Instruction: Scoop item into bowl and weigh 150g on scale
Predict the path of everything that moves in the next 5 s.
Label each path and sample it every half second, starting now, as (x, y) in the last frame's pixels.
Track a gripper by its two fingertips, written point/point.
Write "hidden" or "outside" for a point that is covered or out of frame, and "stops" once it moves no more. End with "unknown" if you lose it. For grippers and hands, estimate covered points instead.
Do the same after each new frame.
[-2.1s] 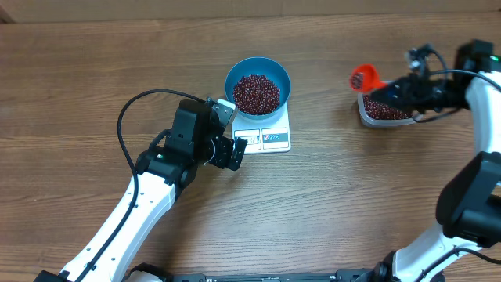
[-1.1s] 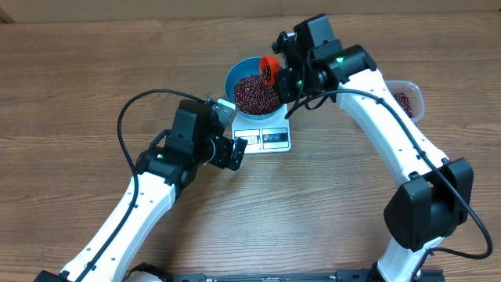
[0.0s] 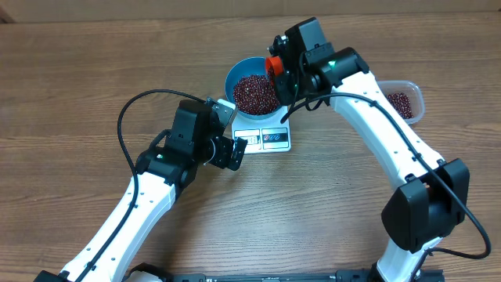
red scoop with blue handle: (279, 71) (275, 73) (272, 74) (272, 74) (272, 75) (268, 77) (268, 78) (272, 78) (276, 78) (355, 68) (410, 97)
robot's right gripper: (281, 88)/(281, 88) (279, 89)/(279, 89) (277, 90)/(277, 90) (277, 90)/(277, 90) (277, 90)/(277, 90) (274, 92)/(274, 92) (283, 90)/(283, 90) (283, 91)/(283, 91) (282, 89)/(282, 89) (364, 85)/(364, 85) (408, 107)/(408, 107)

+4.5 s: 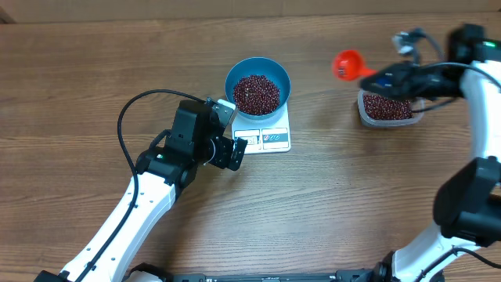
red scoop with blue handle: (355, 68) (410, 97) hidden hidden (423, 89) (399, 106) (397, 109) (392, 113) (387, 117) stops
robot's right gripper: (364, 85)/(364, 85) (408, 107)/(408, 107) (402, 107)/(402, 107) (390, 104)/(390, 104) (410, 100)/(410, 100) (390, 114)/(390, 114) (389, 112)/(389, 113) (375, 99)/(381, 126) (388, 115)/(400, 146) (393, 135)/(425, 154) (391, 123)/(431, 130)

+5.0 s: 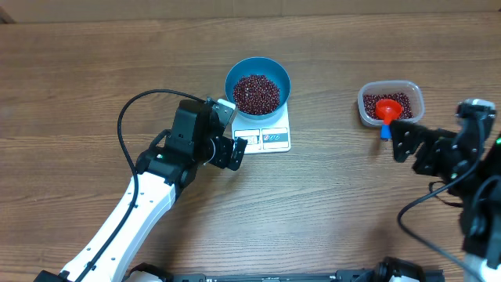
robot's left gripper: (211, 129)/(245, 144) (211, 129)/(245, 144) (211, 129)/(245, 144) (211, 129)/(245, 144) (211, 129)/(245, 144) (172, 124)/(212, 136) (151, 146)/(194, 156) (154, 160)/(195, 170) stops
robot's right gripper: (391, 123)/(431, 130) (366, 144)/(408, 142) (362, 156)/(402, 156) stops

